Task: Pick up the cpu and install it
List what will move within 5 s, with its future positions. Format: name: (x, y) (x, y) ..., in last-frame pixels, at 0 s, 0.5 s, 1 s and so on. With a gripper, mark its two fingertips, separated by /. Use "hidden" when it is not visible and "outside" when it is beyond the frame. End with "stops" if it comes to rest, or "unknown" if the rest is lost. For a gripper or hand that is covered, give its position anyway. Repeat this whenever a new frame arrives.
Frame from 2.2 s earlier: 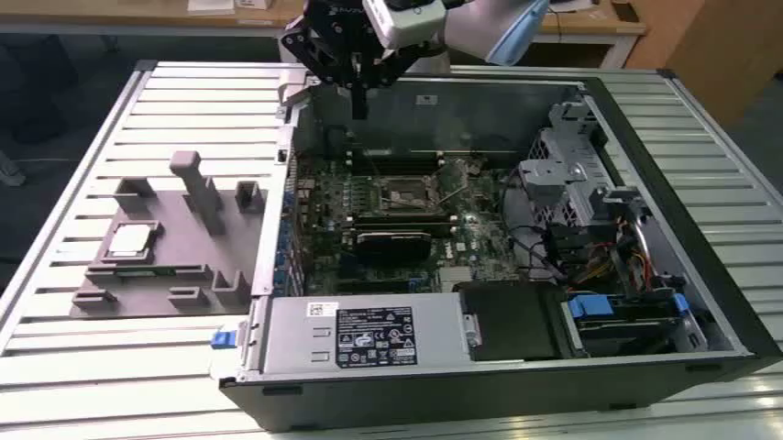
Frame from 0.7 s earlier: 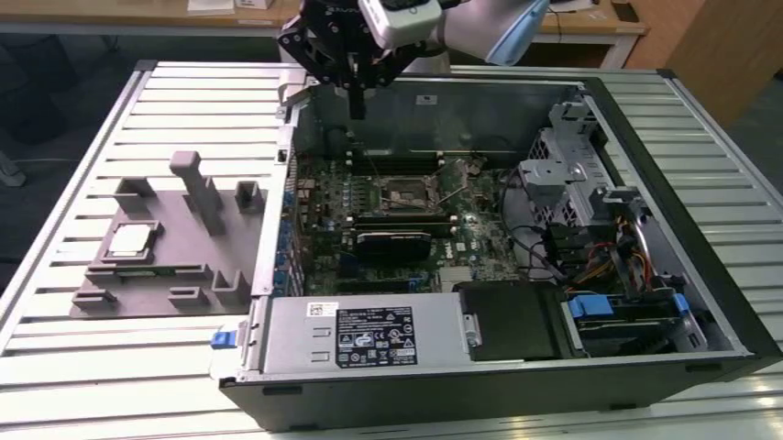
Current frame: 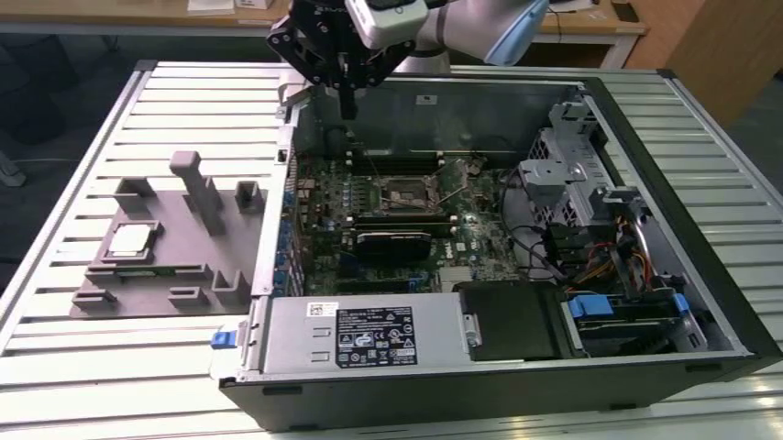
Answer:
gripper: (350, 115)/(349, 115) (343, 115)/(343, 115) (337, 115)/(336, 115) (330, 115)/(329, 115) (321, 115)/(321, 115) (312, 115)/(312, 115) (304, 115)/(303, 115) (296, 115)/(296, 115) (287, 115)/(286, 115) (278, 115)/(278, 115) (270, 115)/(270, 115)

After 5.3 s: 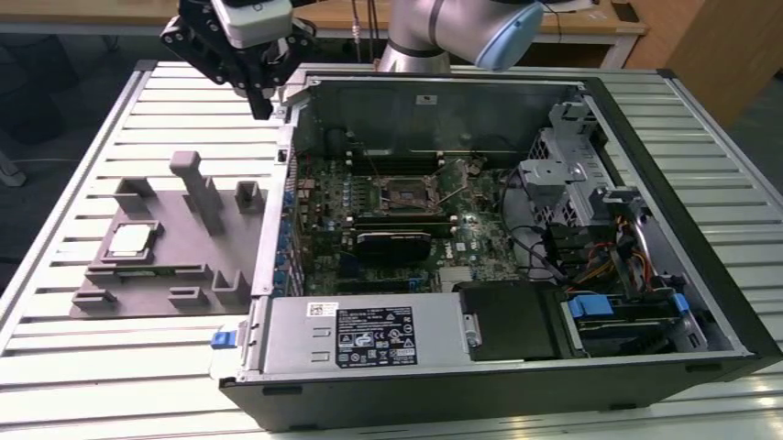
gripper: (265, 115)/(265, 115) (256, 115)/(255, 115) (247, 115)/(246, 115) (237, 115)/(236, 115) (228, 115)/(227, 115) (219, 115)/(218, 115) (210, 115)/(209, 115) (201, 115)/(200, 115) (192, 115)/(192, 115) (184, 115)/(183, 115) (175, 115)/(174, 115)

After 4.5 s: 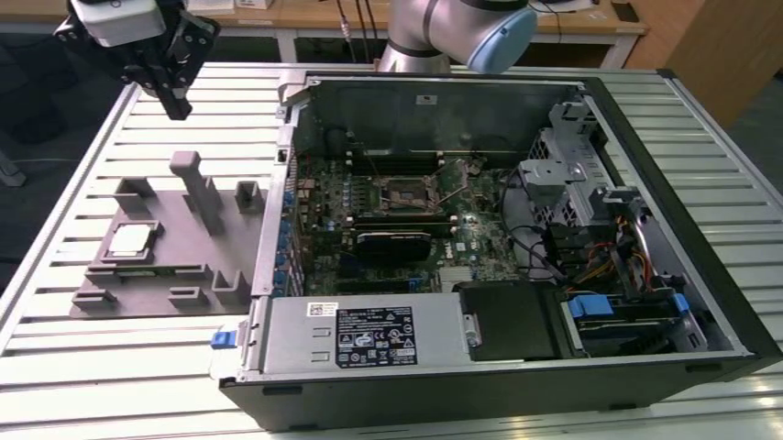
gripper: (184, 115)/(183, 115) (175, 115)/(174, 115) (165, 115)/(164, 115) (156, 115)/(156, 115) (147, 115)/(147, 115) (138, 115)/(138, 115) (129, 115)/(128, 115) (119, 115)/(119, 115) (111, 115)/(110, 115) (102, 115)/(101, 115) (93, 115)/(92, 115)

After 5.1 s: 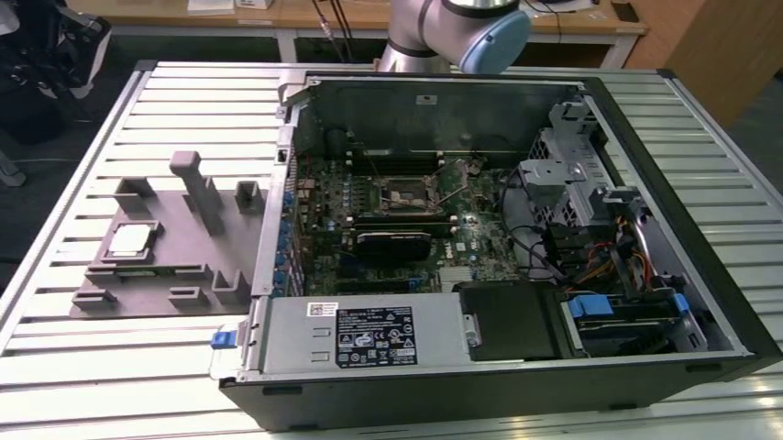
gripper: (91, 115)/(90, 115) (82, 115)/(81, 115) (72, 115)/(72, 115) (64, 115)/(63, 115) (62, 119)/(61, 119) (67, 127)/(66, 127) (72, 134)/(71, 134) (77, 140)/(76, 140) (82, 147)/(81, 147) (86, 153)/(86, 153) (91, 160)/(90, 160)

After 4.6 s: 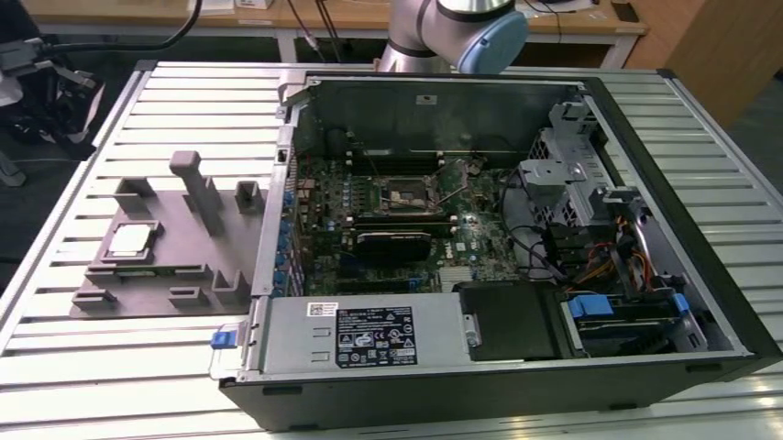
gripper: (87, 155)/(87, 155) (92, 161)/(91, 161) (96, 167)/(96, 167) (100, 172)/(100, 172) (104, 178)/(104, 178) (106, 180)/(105, 180) (106, 180)/(106, 180) (106, 181)/(106, 181) (108, 183)/(107, 183) (110, 186)/(110, 186) (112, 188)/(111, 188)

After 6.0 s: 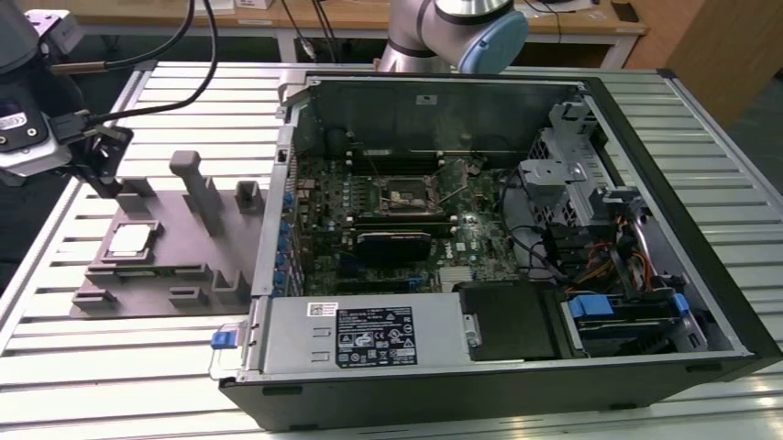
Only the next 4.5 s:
gripper: (115, 193)/(115, 193) (116, 194)/(116, 194) (118, 197)/(118, 197) (121, 200)/(120, 200) (123, 204)/(123, 204) (126, 209)/(126, 209) (126, 213)/(125, 213) (125, 217)/(125, 217) (126, 221)/(126, 221) (127, 225)/(126, 225)

